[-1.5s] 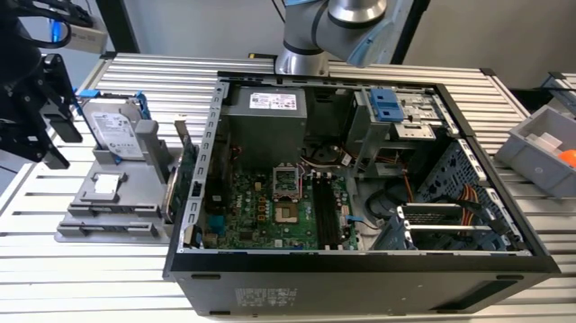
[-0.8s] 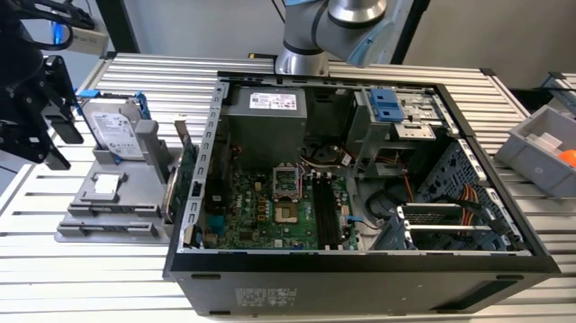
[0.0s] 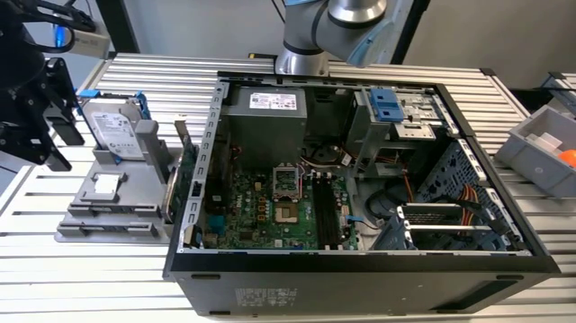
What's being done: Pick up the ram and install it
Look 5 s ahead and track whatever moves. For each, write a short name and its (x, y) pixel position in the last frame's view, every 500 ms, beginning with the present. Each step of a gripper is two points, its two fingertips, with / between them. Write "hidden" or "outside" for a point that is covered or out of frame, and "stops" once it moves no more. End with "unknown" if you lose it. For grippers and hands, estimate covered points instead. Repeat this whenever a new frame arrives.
gripper: (78, 123)/(50, 177) (79, 124)/(51, 178) (79, 125)/(52, 178) (80, 126)/(52, 179) (80, 126)/(53, 179) (81, 127)/(54, 180) (82, 129)/(56, 181) (84, 131)/(58, 183) (86, 132)/(60, 184) stops

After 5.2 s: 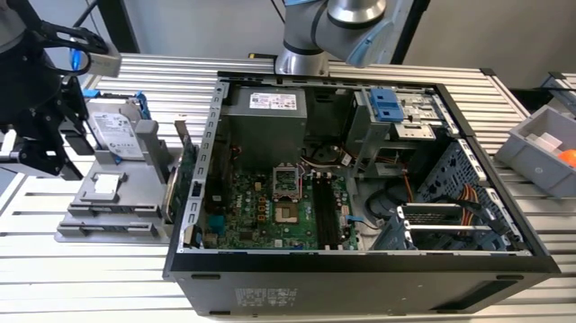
gripper: (88, 135)/(63, 186) (89, 135)/(64, 187) (90, 136)/(65, 187) (90, 137)/(66, 188) (91, 138)/(67, 188) (92, 138)/(68, 189) (92, 139)/(69, 190) (93, 141)/(70, 191) (95, 143)/(72, 194) (96, 146)/(73, 196) (97, 149)/(75, 199)

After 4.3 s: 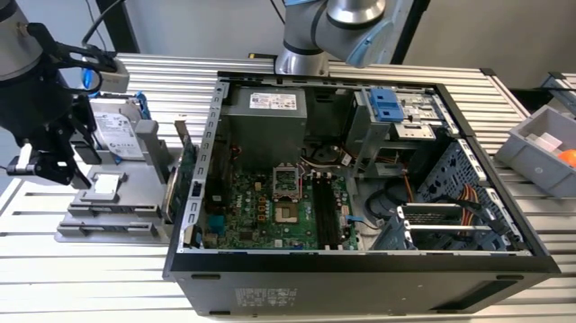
gripper: (95, 145)/(73, 195) (97, 148)/(74, 198) (97, 151)/(75, 201) (97, 153)/(75, 202) (98, 155)/(76, 204) (99, 159)/(78, 208) (99, 163)/(78, 213) (99, 167)/(77, 218) (99, 171)/(78, 222) (100, 174)/(79, 225) (100, 176)/(79, 227)

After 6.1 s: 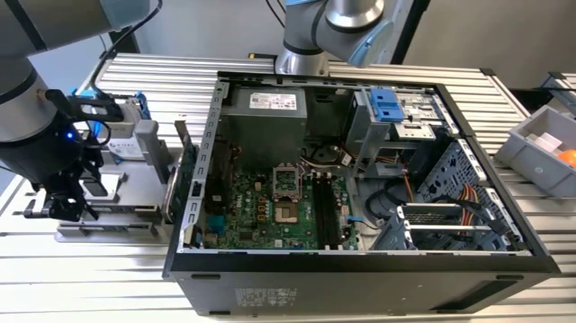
gripper: (102, 177)/(81, 228) (103, 179)/(82, 230) (103, 180)/(83, 231) (105, 182)/(85, 233) (107, 185)/(87, 235) (109, 188)/(88, 237) (111, 190)/(90, 240) (113, 194)/(93, 243) (114, 196)/(95, 245) stops

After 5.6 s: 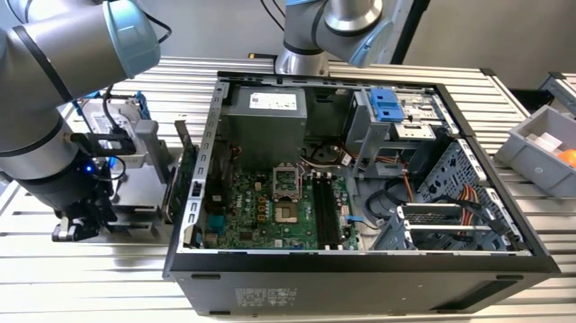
gripper: (113, 199)/(95, 248) (113, 199)/(95, 248) (112, 200)/(94, 249) (112, 200)/(94, 249) (112, 200)/(94, 249) (111, 205)/(97, 246) (107, 227)/(107, 227) (107, 227)/(107, 227) (105, 225)/(105, 225) stops

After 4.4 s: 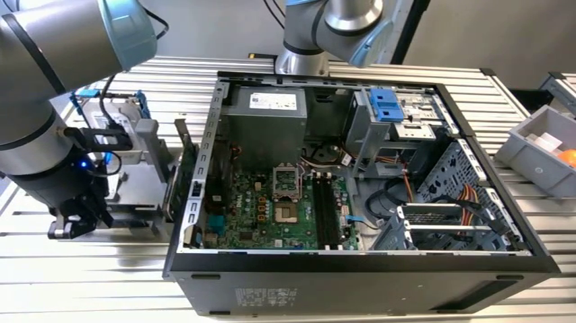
RAM stick: (103, 223) (101, 222) (100, 220) (98, 218) (97, 217) (96, 216) (95, 215) (93, 213) (92, 212) (90, 210) (88, 208)
gripper: (105, 224)/(105, 224) (103, 222)/(103, 222) (102, 220)/(102, 220) (100, 218)/(100, 218) (99, 217)/(99, 217) (99, 216)/(99, 216) (98, 215)/(98, 215) (96, 213)/(96, 213) (95, 211)/(95, 211) (93, 210)/(93, 210) (92, 208)/(92, 208)

